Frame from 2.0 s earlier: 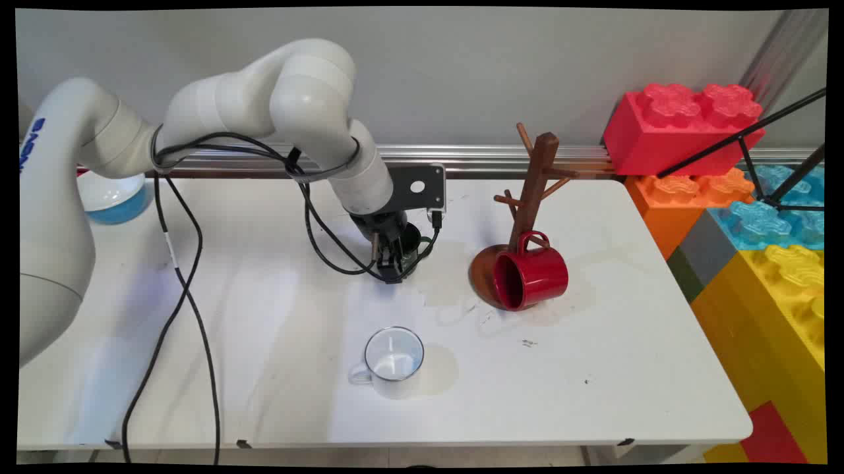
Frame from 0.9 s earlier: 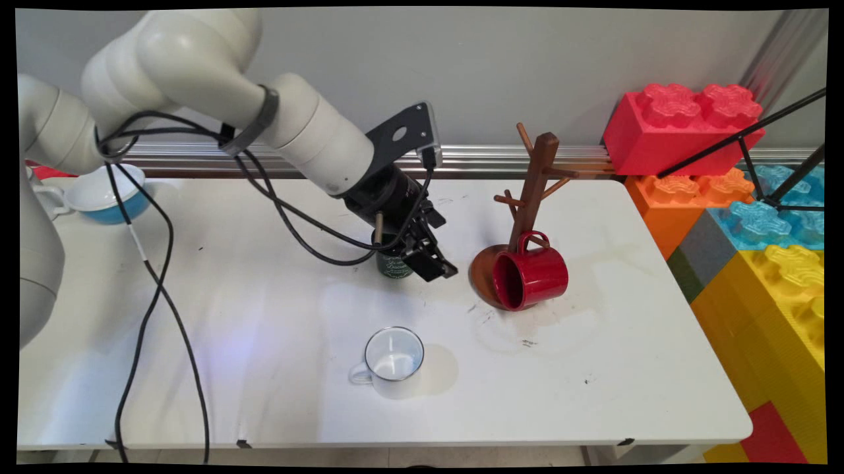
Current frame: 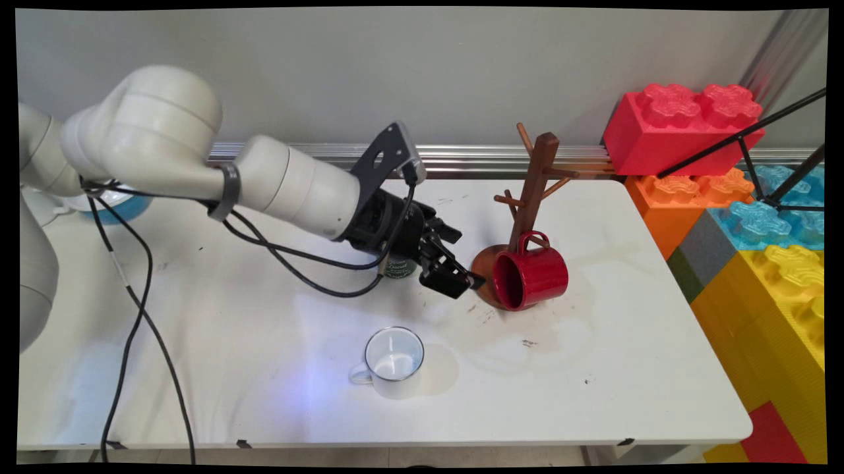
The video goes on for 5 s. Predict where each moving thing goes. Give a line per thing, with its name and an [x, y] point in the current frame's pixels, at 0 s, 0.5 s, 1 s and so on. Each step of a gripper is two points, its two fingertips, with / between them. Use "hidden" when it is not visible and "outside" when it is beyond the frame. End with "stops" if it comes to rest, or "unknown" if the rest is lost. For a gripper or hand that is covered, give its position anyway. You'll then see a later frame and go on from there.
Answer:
robot gripper: [483, 282]/[460, 236] [489, 299]/[465, 255] [506, 303]/[482, 262] [525, 307]/[500, 267] [543, 309]/[518, 270] [556, 303]/[529, 265] [563, 298]/[535, 262] [551, 284]/[542, 276] [551, 280]/[544, 274] stops

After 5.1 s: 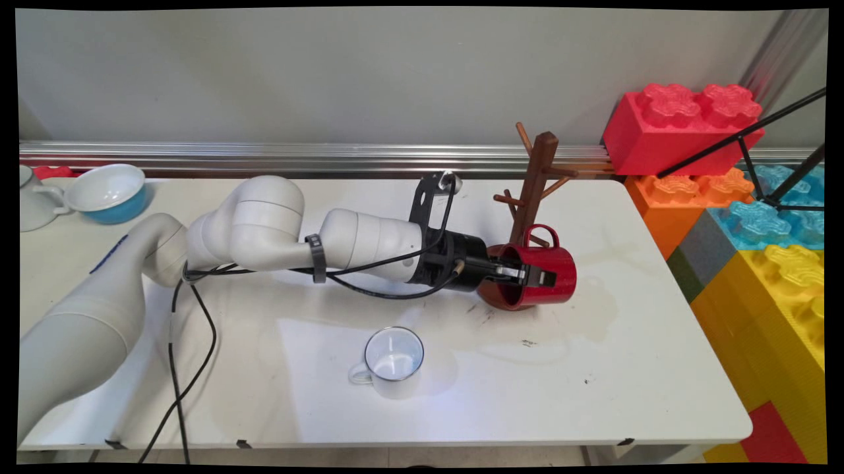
red mug: [538, 273] [547, 288] [555, 298] [528, 278] [499, 264] [463, 248] [427, 236] [415, 235] [417, 249] [424, 270] [429, 286]
robot gripper: [555, 279]/[549, 274] [565, 296]/[558, 291] [575, 308]/[568, 303] [547, 293]/[541, 288] [512, 284]/[508, 277] [473, 273]/[470, 266] [436, 263]/[433, 257] [419, 264]/[419, 256] [418, 279]/[418, 271] [423, 301]/[423, 293] [433, 318]/[433, 310]

